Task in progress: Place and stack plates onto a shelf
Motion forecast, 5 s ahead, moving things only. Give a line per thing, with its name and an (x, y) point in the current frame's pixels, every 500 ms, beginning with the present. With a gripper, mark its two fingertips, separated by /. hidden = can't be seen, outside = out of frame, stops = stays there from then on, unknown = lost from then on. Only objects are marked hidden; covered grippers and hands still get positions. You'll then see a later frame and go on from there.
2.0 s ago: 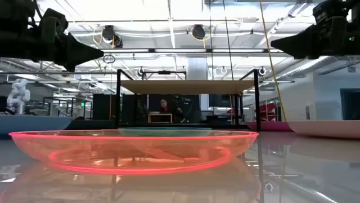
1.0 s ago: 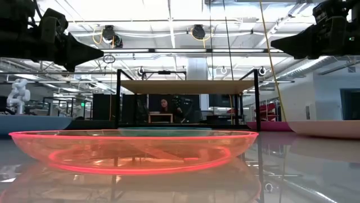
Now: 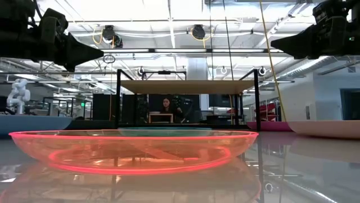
robot's left gripper: (104, 55)/(104, 54) (104, 55)/(104, 54) (104, 55)/(104, 54) (104, 55)/(104, 54) (104, 55)/(104, 54) (104, 55)/(104, 54) (104, 55)/(104, 54) (104, 55)/(104, 54) (104, 55)/(104, 54) (104, 53)/(104, 53) (102, 29)/(102, 29)

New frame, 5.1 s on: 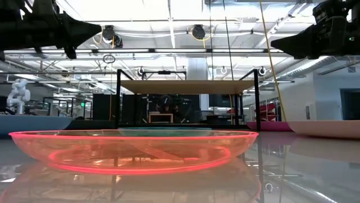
robot's left gripper: (102, 29)/(102, 29) (108, 20)/(108, 20) (89, 70)/(89, 70) (92, 89)/(94, 90) (91, 100)/(91, 102) (76, 123)/(77, 126) (79, 122)/(79, 126) (77, 125)/(78, 128) (79, 128)/(79, 128) (90, 109)/(90, 110) (80, 119)/(81, 125)

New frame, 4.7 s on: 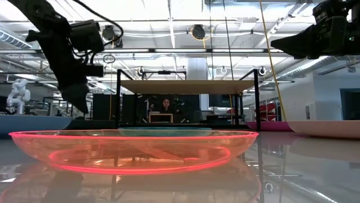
dark green plate: (93, 125) (93, 125) (92, 123) (85, 105) (99, 66) (132, 38) (140, 50) (147, 62) (153, 70) (154, 73) (156, 75)
robot's left gripper: (86, 111)/(87, 114) (79, 124)/(80, 131) (79, 128)/(79, 130) (81, 117)/(81, 117) (103, 63)/(103, 63) (149, 31)/(149, 31) (156, 67)/(156, 67) (151, 72)/(151, 72) (151, 72)/(151, 72) (153, 69)/(153, 71) (155, 69)/(156, 70)

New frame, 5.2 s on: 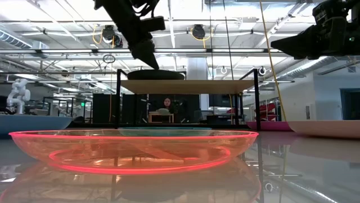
robot's left gripper: (157, 67)/(158, 69) (161, 65)/(162, 67) (171, 51)/(174, 53) (163, 9)/(166, 6) outside (154, 10)/(156, 2) (156, 19)/(158, 12) (159, 30)/(162, 22) (159, 29)/(162, 22) (159, 26)/(162, 19) (159, 23)/(162, 15)
robot's right gripper: (273, 54)/(272, 54) (273, 54)/(272, 54) (273, 54)/(272, 54) (273, 54)/(272, 54) (272, 54)/(272, 55) (272, 51)/(272, 52) (278, 20)/(277, 22) (265, 39)/(265, 40) (257, 37)/(257, 38) (253, 31)/(254, 31) (278, 95)/(278, 93)

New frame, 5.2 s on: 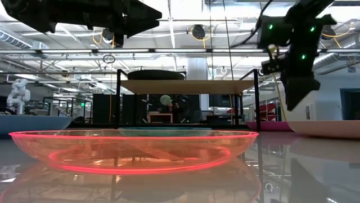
magenta plate: (274, 126) (275, 126) (276, 126) (276, 126) (276, 126) (276, 126) (277, 124) (279, 117) (272, 83) (226, 41) (167, 28)
robot's left gripper: (159, 23)/(161, 15) (159, 22)/(161, 15) (159, 23)/(161, 15) (159, 23)/(161, 15) (159, 23)/(161, 15) (159, 23)/(161, 15) (159, 22)/(161, 15) (159, 22)/(161, 15) (157, 25)/(160, 18) outside outside
robot's right gripper: (285, 113)/(284, 109) (273, 122)/(274, 117) (270, 130)/(271, 125) (260, 122)/(261, 118) (257, 119)/(258, 115) (276, 125)/(278, 119) (286, 136)/(288, 131) (284, 129)/(284, 128) (268, 83)/(268, 83) (220, 36)/(220, 36) (167, 35)/(167, 35)

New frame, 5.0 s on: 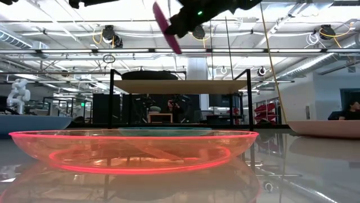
magenta plate: (167, 28) (165, 49) (162, 66) (158, 64) (153, 63) (152, 73) stops
robot's left gripper: outside outside outside outside outside outside outside outside outside outside (66, 65)/(62, 58)
robot's right gripper: (167, 35)/(167, 35) (152, 56)/(152, 56) (150, 58)/(151, 57) (142, 54)/(142, 54) (143, 55)/(144, 54) (143, 49)/(144, 48) (196, 46)/(194, 47) (269, 86)/(269, 88) (309, 88)/(306, 90) (310, 95)/(307, 97) (275, 67)/(272, 70)

